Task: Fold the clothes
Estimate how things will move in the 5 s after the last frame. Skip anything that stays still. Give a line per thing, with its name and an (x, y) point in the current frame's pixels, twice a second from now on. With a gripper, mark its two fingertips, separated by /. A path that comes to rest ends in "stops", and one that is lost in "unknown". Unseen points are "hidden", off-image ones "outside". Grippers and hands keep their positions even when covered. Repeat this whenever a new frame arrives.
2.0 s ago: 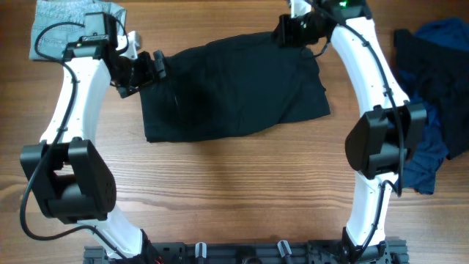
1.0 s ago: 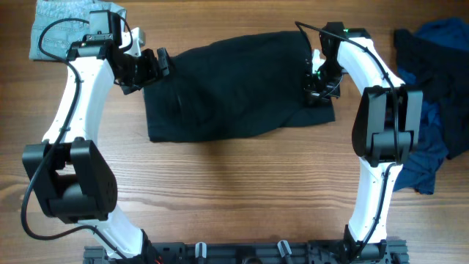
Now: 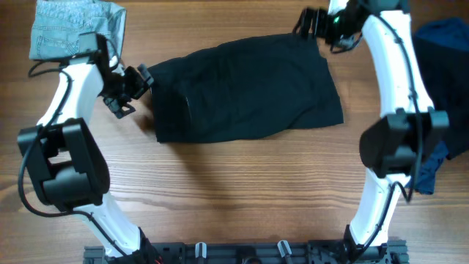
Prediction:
black shorts: (246, 90) (246, 90) (246, 90) (246, 90) (244, 92) (208, 99) (183, 95) (171, 90) (190, 91) (194, 91) (194, 91)
robot's left gripper: (134, 107)/(158, 85) (144, 115)/(163, 93) (152, 109)/(169, 89) (162, 104)/(171, 94) (169, 105)/(169, 105) (128, 114)/(128, 114) (85, 90)/(85, 90) (129, 59)/(130, 59) (177, 55)/(185, 52) (183, 59)/(202, 53) (79, 76)/(110, 51)
robot's right gripper: (294, 31)/(325, 38) (296, 8)/(329, 14) (296, 8)/(328, 13) (295, 8)/(326, 13) (294, 8)/(326, 13) (295, 8)/(327, 13) (296, 6)/(328, 10) (296, 8)/(328, 11) (296, 13)/(328, 15) (293, 13)/(325, 13) (216, 22)/(216, 22)

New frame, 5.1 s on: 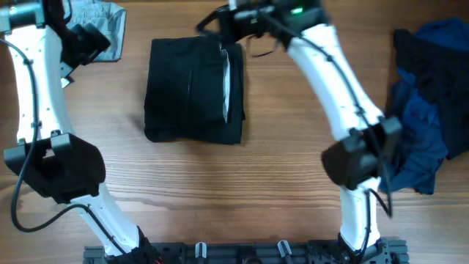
black shorts: (194, 91) (195, 91) (196, 90) (206, 85) stops
robot's left gripper: (72, 78)/(102, 52) (62, 81)/(91, 54) (62, 81)/(91, 54) (62, 81)/(91, 54) (62, 81)/(91, 54) (62, 80)/(91, 53) (62, 78)/(90, 51) (62, 78)/(90, 51) (62, 78)/(90, 51) (68, 74)/(98, 48) (79, 62)/(109, 40)
robot's right gripper: (192, 33)/(192, 33) (159, 61)/(160, 62) (194, 70)/(200, 78) (206, 46)/(217, 53) (184, 63)/(201, 73) (196, 106)/(213, 113) (199, 91)/(214, 95) (212, 23)/(225, 28) (213, 54)/(225, 64) outside/(228, 3) outside

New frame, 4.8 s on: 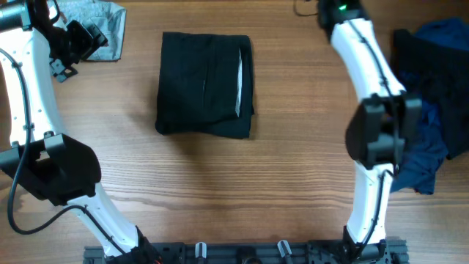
black shorts: (206, 85) (206, 85) (206, 85) (206, 85) (207, 85) (207, 85) (201, 73) (187, 56) (172, 39) (123, 29) (101, 25)
robot's left gripper: (77, 69)/(106, 44) (101, 49)/(136, 37) (137, 77)/(163, 62) (152, 88)/(175, 74) (156, 86)/(177, 73) (169, 85)/(187, 72) (187, 85)/(187, 85) (183, 78)/(183, 78) (149, 20)/(149, 20) (97, 4)/(98, 4) (73, 3)/(73, 3)
robot's right gripper: outside outside (384, 15)/(419, 38) (380, 15)/(414, 37) (375, 11)/(407, 34) (371, 10)/(402, 34) (369, 10)/(400, 34) (369, 9)/(401, 32) (369, 9)/(401, 32) (369, 12)/(400, 35) (367, 18)/(399, 41)

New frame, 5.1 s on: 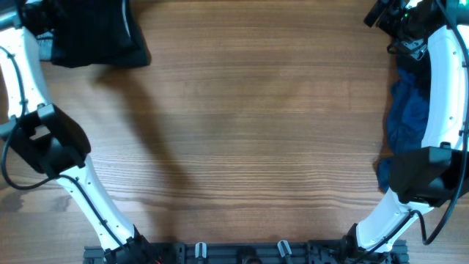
black shorts: (98, 25) (78, 26) (78, 30) (79, 33) stops
robot's left gripper: (63, 4)/(64, 4) outside outside (20, 37)/(40, 12) outside outside (48, 17)/(48, 17) outside outside outside outside
robot's right gripper: (367, 20)/(399, 42) (364, 24)/(396, 47) (360, 27)/(391, 51) (358, 32)/(389, 55) (358, 26)/(389, 49) (354, 28)/(383, 52) (351, 33)/(381, 57) stops

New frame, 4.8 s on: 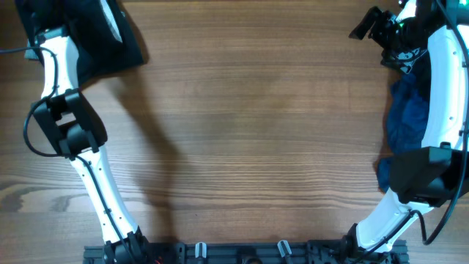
robot's left gripper: outside (30, 19)/(30, 19) outside outside outside (40, 15)/(42, 13) outside (77, 1)/(77, 0) outside (44, 34)/(72, 14) (28, 31)/(62, 7)
robot's right gripper: (351, 36)/(380, 60) (348, 34)/(375, 60) (348, 33)/(375, 58) (347, 37)/(375, 62) (346, 37)/(375, 62) (346, 37)/(375, 62) (346, 37)/(375, 62) (346, 38)/(374, 63) (345, 45)/(374, 70) (348, 29)/(376, 53) (360, 22)/(391, 46)

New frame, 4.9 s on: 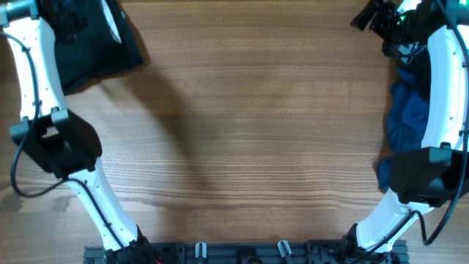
robot's left gripper: (43, 42)/(74, 20) (6, 21)/outside stops
robot's right gripper: (353, 23)/(383, 46) (358, 46)/(398, 66) (315, 64)/(360, 72) (315, 65)/(360, 75) (313, 66)/(358, 75) (313, 68)/(359, 72) (373, 40)/(434, 48) (415, 65)/outside (386, 100)/(438, 109) (370, 121)/(412, 128) (356, 126)/(400, 129)

